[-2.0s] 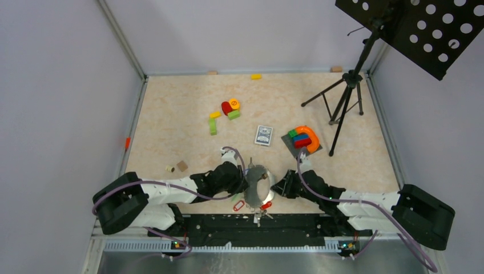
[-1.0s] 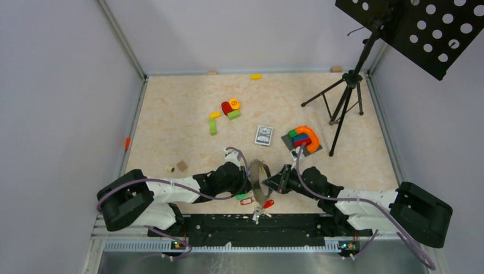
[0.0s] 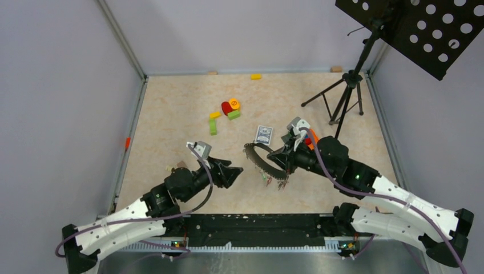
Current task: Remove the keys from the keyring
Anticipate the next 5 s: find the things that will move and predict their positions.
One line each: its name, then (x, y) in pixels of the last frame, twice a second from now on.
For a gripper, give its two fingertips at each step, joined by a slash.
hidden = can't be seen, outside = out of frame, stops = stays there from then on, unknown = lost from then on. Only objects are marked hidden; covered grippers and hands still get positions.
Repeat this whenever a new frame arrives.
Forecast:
large flat metal keyring: (266, 161) (264, 154) (259, 153) (257, 151) (256, 152) (256, 153) (256, 153) (259, 155) (264, 159) (262, 161) (258, 162)
key with green tag: (265, 176) (261, 173) (255, 174) (251, 174) (251, 176) (250, 176) (251, 177) (251, 177) (246, 172) hidden hidden
key with blue tag: (246, 151) (241, 144) (235, 148) (231, 148) (230, 151) (229, 155) (228, 157) (232, 159) (240, 157) (246, 158) (257, 170)
robot's left gripper: (232, 161)/(243, 168) (239, 163)/(245, 177) (245, 164)/(251, 179) (249, 164)/(255, 179) (252, 164)/(256, 179) (256, 167)/(259, 182) (258, 174)/(259, 180) (259, 177)/(259, 177) (248, 170)/(248, 170) (248, 165)/(248, 165) (253, 162)/(253, 162)
robot's right gripper: (267, 155)/(267, 155) (265, 146)/(265, 146) (261, 144)/(261, 144) (259, 143)/(259, 143) (258, 144)/(258, 144) (257, 144)/(257, 144) (257, 145)/(257, 145) (259, 146)/(259, 146) (268, 148)/(268, 148) (274, 154)/(276, 153) (284, 157)/(287, 155)

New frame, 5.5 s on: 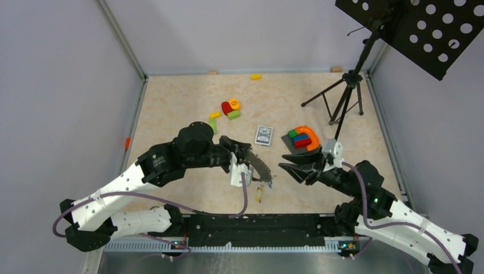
large flat metal keyring: (253, 164) (259, 146) (259, 148) (255, 157) (252, 164) (257, 169) stops
key with green tag: hidden (234, 123) (242, 126) (245, 133) (247, 136) stops
key with red and white tag: hidden hidden hidden (252, 153) (258, 155) (262, 156) (261, 154) (261, 153) (260, 151) (261, 151) (260, 156)
key with blue tag: (270, 183) hidden hidden (259, 191) (247, 197) (252, 203) (260, 203) (253, 201) (247, 198) (249, 200) (253, 204)
key with yellow tag: (259, 194) hidden hidden (267, 187) hidden (259, 199) (257, 198) (253, 197) (249, 196) (250, 197) (253, 199)
robot's left gripper: (251, 146)/(251, 146) (244, 126)/(244, 126) (254, 128)/(254, 128) (258, 140)/(258, 140) (259, 142)/(259, 142) stops
robot's right gripper: (279, 162)/(281, 156) (273, 160)/(276, 154) (271, 158)/(273, 152) (280, 151)/(282, 143) (266, 149)/(267, 143) (262, 151)/(263, 145) (258, 155)/(259, 150) (256, 154)/(256, 153) (256, 154)/(256, 154) stops

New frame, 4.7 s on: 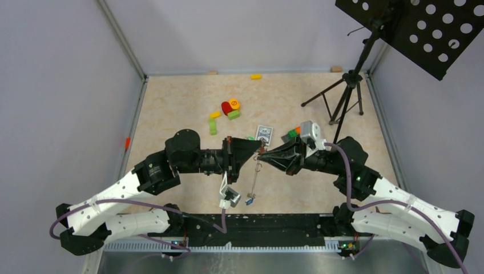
large flat metal keyring: (256, 168) (258, 169) (260, 170) (262, 171) (262, 172) (265, 171) (267, 170) (267, 169) (267, 169) (266, 172) (262, 176)
key with red and white tag: (262, 151) (258, 158) (257, 155) (254, 156) (253, 156) (258, 154) (263, 151) (265, 154) (263, 156) (257, 157) hidden
key with blue tag: (250, 201) (256, 205) (262, 203) (266, 203) (270, 203) (271, 201) (271, 201) (273, 202) (277, 200) (281, 196) (277, 199)
key with yellow tag: (250, 197) (256, 200) (261, 199) (265, 199) (266, 200) (268, 198) (271, 196) (271, 197) (274, 195) (277, 193) (271, 199)
robot's right gripper: (258, 156)/(258, 156) (259, 156)/(259, 156) (260, 155)/(260, 155) (260, 155)/(260, 155) (261, 155)/(261, 155) (265, 155)/(265, 155) (267, 151)/(267, 151) (269, 151)/(269, 151) (280, 153)/(280, 152) (265, 160)/(266, 156) (262, 163)/(262, 158)

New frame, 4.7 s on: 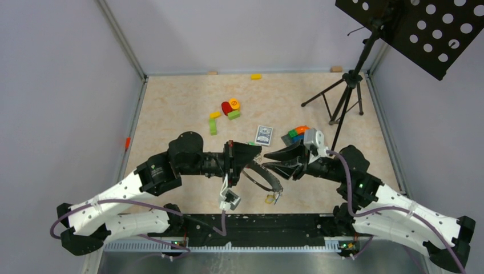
key with red and white tag: hidden hidden hidden hidden (274, 162) (268, 162) (257, 158) (249, 169) (255, 163) (261, 159) (257, 158)
key with blue tag: (277, 197) (277, 202) (269, 203) (256, 201) (242, 200) (255, 194) (277, 191) (284, 189) (259, 198) (247, 205) (255, 204)
key with yellow tag: (269, 199) (272, 200) (267, 199) (254, 197) (242, 195) hidden (277, 190) (280, 189) (257, 196) (247, 200) (253, 201)
robot's right gripper: (263, 162)/(264, 156) (260, 163)/(261, 159) (259, 162)/(259, 162) (264, 158)/(264, 158) (267, 154)/(267, 154) (275, 152)/(275, 152) (266, 161)/(266, 158) (259, 161)/(260, 156) (258, 162)/(258, 156) (256, 159)/(256, 159) (260, 158)/(260, 158)

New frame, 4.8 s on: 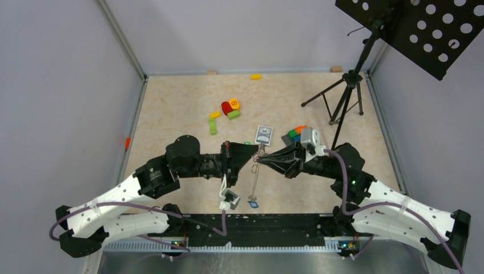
key with red and white tag: (260, 158) (252, 158) (251, 159) (250, 159) (246, 167) (242, 174) (241, 175) (241, 175) (252, 170) (261, 165) hidden
key with blue tag: (253, 204) (258, 204) (265, 200) (272, 195) (278, 195) (283, 192) (284, 183) (279, 181) (261, 199) (246, 208) (243, 209)
key with yellow tag: (252, 200) (255, 202) (262, 197) (269, 193) (274, 195) (277, 193) (278, 186) (274, 184) (258, 198) (244, 204) (241, 205)
robot's right gripper: (258, 158)/(258, 158) (261, 154)/(261, 154) (263, 148)/(263, 148) (273, 149)/(274, 146) (259, 161)/(260, 156) (257, 164)/(258, 159) (260, 162)/(261, 156) (264, 159)/(265, 154) (260, 170)/(261, 165) (258, 165)/(258, 159) (254, 167)/(254, 162)

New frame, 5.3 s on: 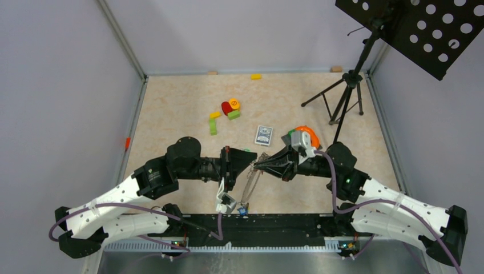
key with red and white tag: hidden hidden (267, 153) hidden hidden hidden (256, 164) (254, 165) (256, 170) hidden (275, 170)
key with blue tag: (242, 211) (240, 200) (246, 203) (279, 198) (269, 213) (256, 214) (254, 212) (264, 207) (249, 208) (244, 200) hidden
key with yellow tag: (240, 207) (237, 198) (246, 197) (270, 200) (263, 216) (255, 213) (255, 208) (262, 203) (251, 205) (247, 198) hidden
robot's right gripper: (254, 165)/(254, 165) (260, 161)/(260, 161) (265, 154)/(265, 154) (267, 161)/(268, 159) (258, 173)/(258, 168) (259, 167)/(260, 158) (257, 167)/(258, 156) (253, 167)/(254, 160) (254, 163)/(254, 163) (260, 159)/(260, 159) (263, 155)/(263, 155)

